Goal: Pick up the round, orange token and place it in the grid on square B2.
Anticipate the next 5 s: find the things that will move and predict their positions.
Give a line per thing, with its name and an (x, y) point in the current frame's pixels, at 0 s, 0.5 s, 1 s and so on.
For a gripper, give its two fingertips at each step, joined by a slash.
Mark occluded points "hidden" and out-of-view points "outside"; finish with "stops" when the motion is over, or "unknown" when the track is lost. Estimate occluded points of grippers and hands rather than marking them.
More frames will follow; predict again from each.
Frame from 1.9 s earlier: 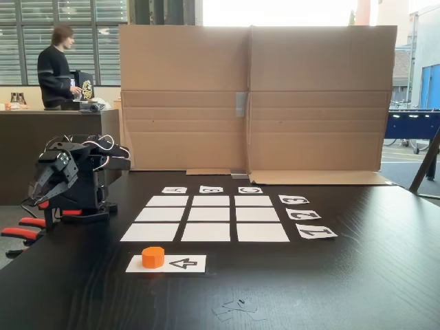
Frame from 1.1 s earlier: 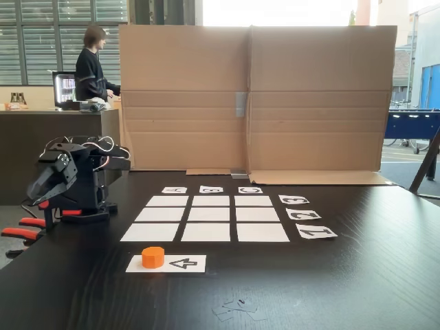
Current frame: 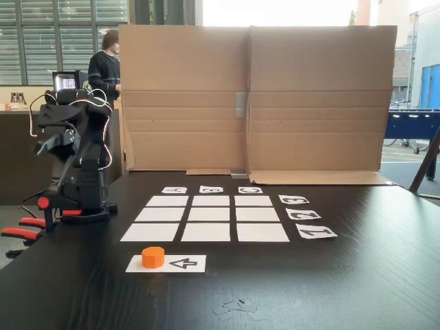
orange token: (153, 257) (153, 257) (153, 257) (153, 257) (153, 257) (153, 257) (152, 257) (152, 257) (151, 256) (151, 245) (168, 183)
black robot gripper: (57, 192)/(36, 154) (57, 195)/(60, 175) (86, 212)/(110, 197) (102, 222)/(134, 204) (118, 231)/(158, 211) (133, 241)/(181, 219) (137, 245)/(174, 232) (141, 249)/(167, 246) (144, 253)/(160, 260) (144, 241)/(160, 247) (160, 186)/(179, 181)

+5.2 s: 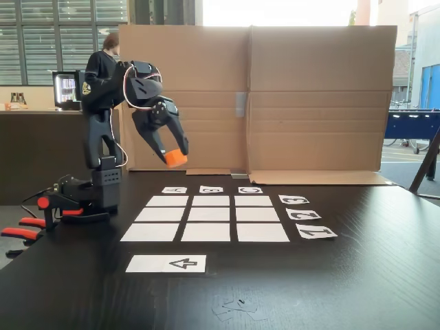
orange token: (175, 158) (205, 140) (213, 168) (210, 193) (206, 203) (206, 209) stops
black robot gripper: (167, 164)/(186, 154) (197, 146)/(214, 135) (204, 171)/(221, 164) (201, 195)/(219, 193) (198, 204)/(216, 203) (197, 210)/(219, 209) (190, 207)/(225, 198) (182, 194)/(212, 169) (136, 198)/(154, 173) (68, 214)/(73, 205) (50, 214)/(52, 209)

